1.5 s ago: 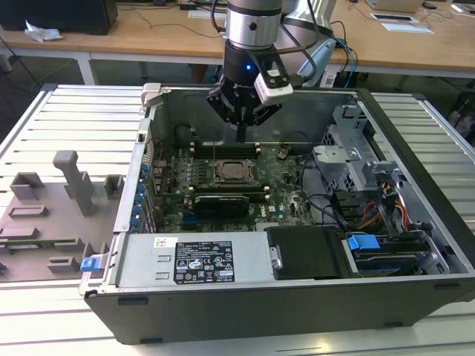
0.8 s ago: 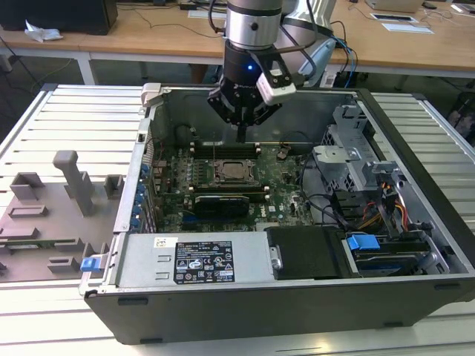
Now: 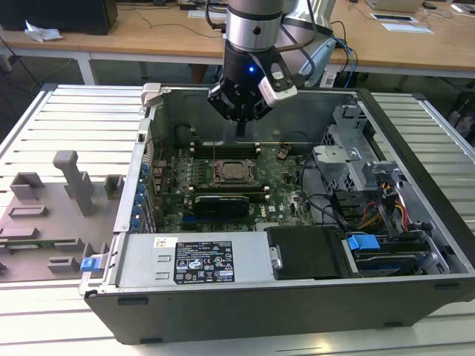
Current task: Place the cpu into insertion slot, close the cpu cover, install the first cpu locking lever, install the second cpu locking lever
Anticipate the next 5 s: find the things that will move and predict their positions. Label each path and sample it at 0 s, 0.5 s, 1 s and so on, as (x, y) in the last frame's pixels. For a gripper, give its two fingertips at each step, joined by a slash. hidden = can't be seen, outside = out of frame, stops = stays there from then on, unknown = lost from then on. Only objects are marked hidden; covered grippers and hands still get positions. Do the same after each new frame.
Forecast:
first metal CPU locking lever: (214, 147) (214, 147) (214, 147) (214, 147) (214, 147) (214, 147) (214, 147) (214, 147) (220, 149) (229, 153) (230, 153)
gripper: (240, 135)/(239, 135) (240, 135)/(239, 135) (239, 136)/(239, 136) (232, 136)/(232, 136) (215, 137)/(215, 137) (209, 139)/(209, 139) (209, 139)/(208, 139) (209, 138)/(208, 138) (213, 138)/(212, 138) (215, 139)/(215, 139) (218, 139)/(218, 139)

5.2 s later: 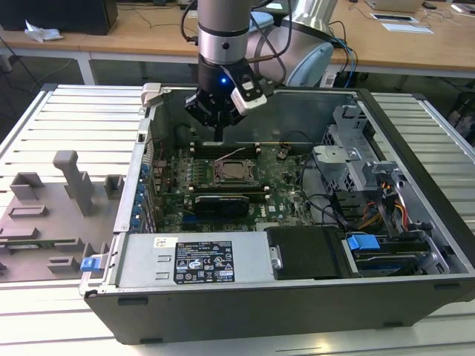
gripper: (219, 140)/(218, 140) (219, 144)/(218, 144) (219, 148)/(219, 148) (223, 148)/(223, 148) (224, 148)/(224, 148) (226, 149)/(225, 149) (226, 150)/(226, 150) (226, 152)/(226, 152) stops

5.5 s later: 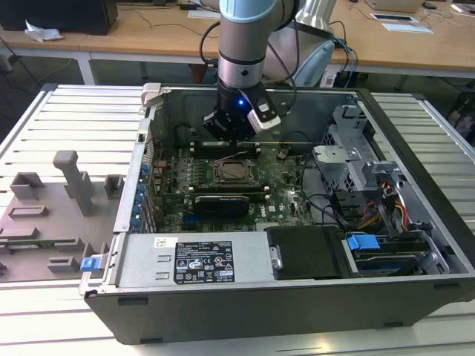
gripper: (232, 153)/(232, 153) (235, 154)/(234, 154) (239, 156)/(238, 156) (241, 156)/(241, 156) stops

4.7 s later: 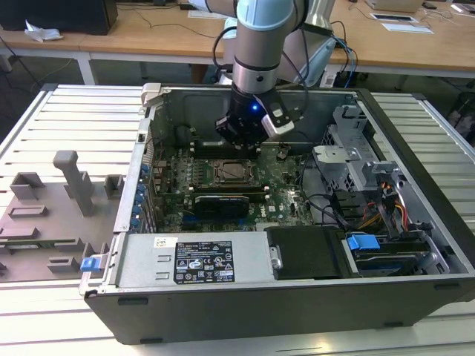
gripper: (242, 157)/(242, 157) (243, 157)/(242, 157) (243, 161)/(242, 161) (243, 165)/(243, 165) (243, 171)/(243, 171) (244, 167)/(244, 167) (245, 163)/(244, 163) (245, 158)/(245, 158) stops

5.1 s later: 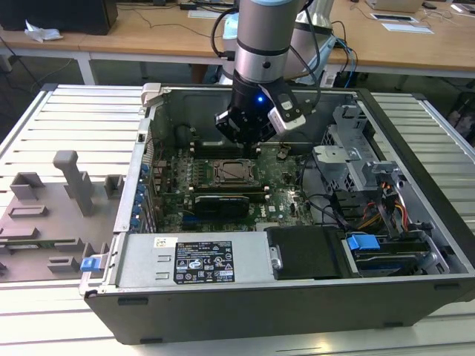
gripper: (245, 156)/(245, 156) (246, 159)/(245, 159) (246, 164)/(246, 164) (247, 167)/(246, 167) (247, 172)/(247, 172) (248, 177)/(247, 177) (248, 182)/(248, 182) (248, 186)/(248, 186) (247, 180)/(246, 180) (246, 180)/(245, 180) (240, 179)/(240, 179)

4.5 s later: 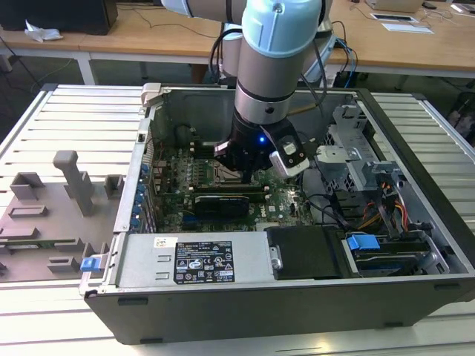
gripper: (246, 180)/(245, 180) (240, 179)/(240, 179) (230, 182)/(230, 182) (220, 181)/(220, 181) (215, 181)/(215, 181) (214, 184)/(214, 184) (211, 184)/(211, 184) (211, 181)/(210, 181) (210, 183)/(210, 183) (210, 184)/(210, 184) (211, 179)/(211, 179)

